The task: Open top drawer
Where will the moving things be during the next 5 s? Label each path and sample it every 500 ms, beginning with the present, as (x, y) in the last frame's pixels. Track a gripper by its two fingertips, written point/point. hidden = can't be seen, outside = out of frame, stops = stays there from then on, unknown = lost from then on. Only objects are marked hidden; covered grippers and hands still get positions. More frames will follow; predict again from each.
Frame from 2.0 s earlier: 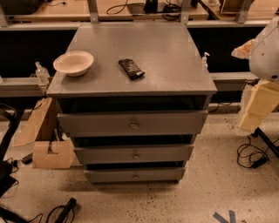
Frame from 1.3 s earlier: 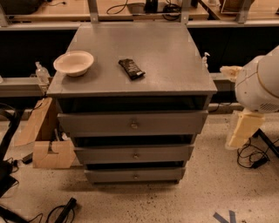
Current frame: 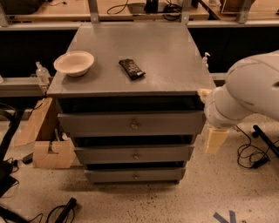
gray top drawer: (133, 118) (133, 118) (133, 118) (133, 118) (133, 118) (133, 118) (133, 123) (133, 127) stops
robot gripper with yellow fingers: (198, 91)/(210, 153) (193, 96)/(204, 154) (187, 101)/(197, 154) (181, 105)/(190, 154) (177, 106)/(185, 152) (172, 108)/(179, 146) (171, 115)/(175, 137) (171, 123)/(173, 132) stops

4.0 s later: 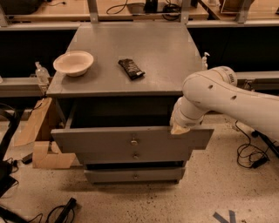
robot gripper with yellow fingers: (171, 124)/(174, 133) (171, 124)/(174, 133) (171, 124)/(174, 133) (170, 123)/(174, 137) (169, 104)/(180, 154) (169, 111)/(177, 150) (170, 124)/(175, 146) (170, 137)/(172, 145) (168, 137)/(173, 153) (167, 105)/(179, 150) (166, 102)/(179, 150)

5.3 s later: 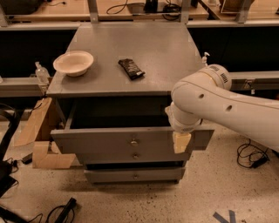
robot gripper with yellow fingers: (165, 109)/(178, 152) (164, 118)/(176, 157) (163, 111)/(178, 163) (164, 122)/(173, 152) (165, 126)/(169, 139) (168, 131)/(170, 140) (169, 142)/(172, 149) (169, 143)/(172, 150) (169, 139)/(173, 146) (165, 111)/(179, 154) (163, 106)/(179, 159)

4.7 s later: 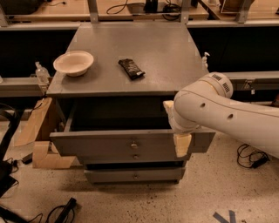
robot gripper with yellow fingers: (164, 102)/(180, 156) (163, 108)/(178, 161) (164, 111)/(179, 163) (165, 121)/(175, 155) (166, 128)/(171, 149) (166, 130)/(171, 147) stops

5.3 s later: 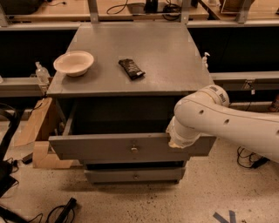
gray top drawer: (133, 132) (133, 132) (133, 132) (133, 132) (133, 132) (133, 132) (133, 135) (133, 139) (133, 142) (133, 147) (133, 151)
robot gripper with yellow fingers: (167, 130)/(171, 146) (167, 130)/(171, 146) (167, 124)/(176, 159) (167, 119)/(181, 170) (167, 123)/(180, 167) (167, 130)/(175, 160) (167, 139)/(172, 152) (169, 147)/(173, 160) (170, 155)/(174, 167) (173, 164)/(176, 176) (172, 172)/(176, 186)

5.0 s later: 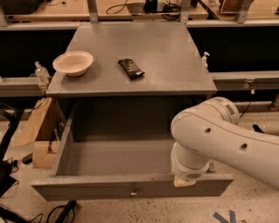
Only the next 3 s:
gray top drawer: (133, 151) (132, 152) (132, 155) (132, 156) (132, 158) stops
robot gripper with yellow fingers: (172, 172)/(176, 186) (172, 175)/(176, 189) (171, 180)/(175, 194) (170, 183)/(174, 197) (169, 186)/(174, 200) stops

